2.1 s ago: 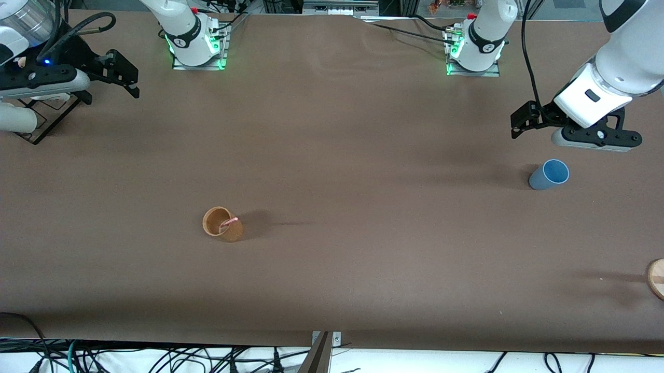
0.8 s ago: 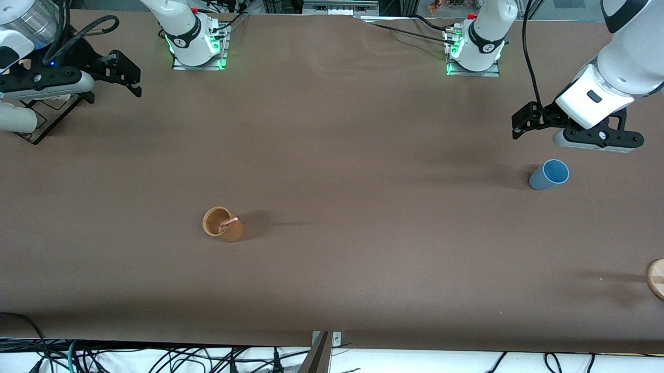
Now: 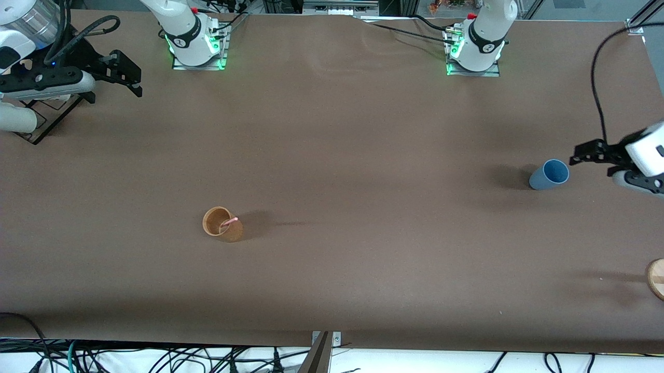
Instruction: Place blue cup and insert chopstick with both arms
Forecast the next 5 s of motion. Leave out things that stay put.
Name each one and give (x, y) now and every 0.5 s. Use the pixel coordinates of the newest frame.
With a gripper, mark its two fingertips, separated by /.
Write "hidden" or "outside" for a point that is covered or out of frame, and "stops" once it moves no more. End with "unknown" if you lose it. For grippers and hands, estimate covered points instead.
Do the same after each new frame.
blue cup: (549, 174) (549, 174) (549, 174) (541, 176) (489, 179) (411, 165) (378, 169) (364, 170) stops
brown wooden cup: (222, 224) (222, 224) (222, 224) (222, 224) (222, 224) (224, 223) (236, 217) (241, 214) stops
pink chopstick: (228, 223) (228, 223) (228, 223) (228, 223) (228, 223) hidden (231, 222) (242, 210) (260, 189) (278, 168) (330, 159)
robot's left gripper: (572, 161)/(607, 172) (570, 178)/(600, 191) (555, 173)/(574, 183) (558, 182)/(559, 182) (499, 185)/(501, 186) (416, 164)/(417, 164) (379, 171)/(380, 171) (367, 174)/(383, 178) (393, 156)/(426, 164) (482, 161)/(521, 171) (547, 159)/(591, 165)
robot's right gripper: (96, 100)/(139, 94) (99, 102)/(141, 96) (133, 151)/(170, 143) (185, 184)/(218, 174) (211, 213)/(241, 198) (222, 225)/(242, 214) (230, 224)/(233, 222) (221, 220)/(224, 218) (198, 192)/(202, 190) (264, 175)/(268, 173) (333, 167)/(337, 165)

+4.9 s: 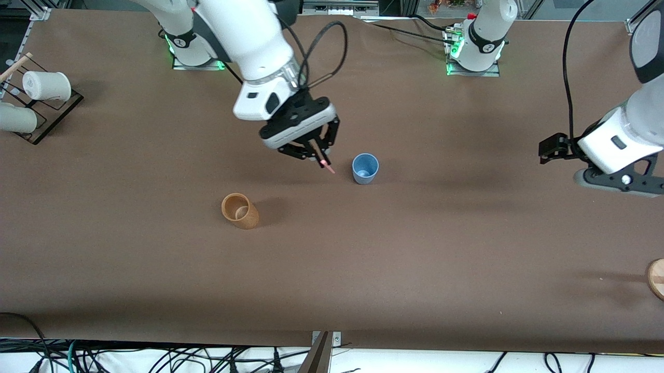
pink chopstick: (323, 160) (360, 157) (370, 155) (367, 162) (363, 176) stops
robot's left gripper: (543, 159)/(587, 166) (548, 145)/(590, 149) (542, 141)/(584, 146) (539, 141)/(581, 146) (535, 140)/(577, 146) (527, 136)/(567, 143) (525, 136)/(565, 143) (517, 134)/(557, 142) stops
robot's right gripper: (323, 166)/(327, 164) (361, 161)/(365, 160) (372, 161)/(375, 160) (367, 162)/(370, 161) (356, 163)/(378, 155) (283, 169)/(321, 163) (209, 172)/(247, 168) (127, 154)/(167, 149) (105, 137)/(146, 131) stops

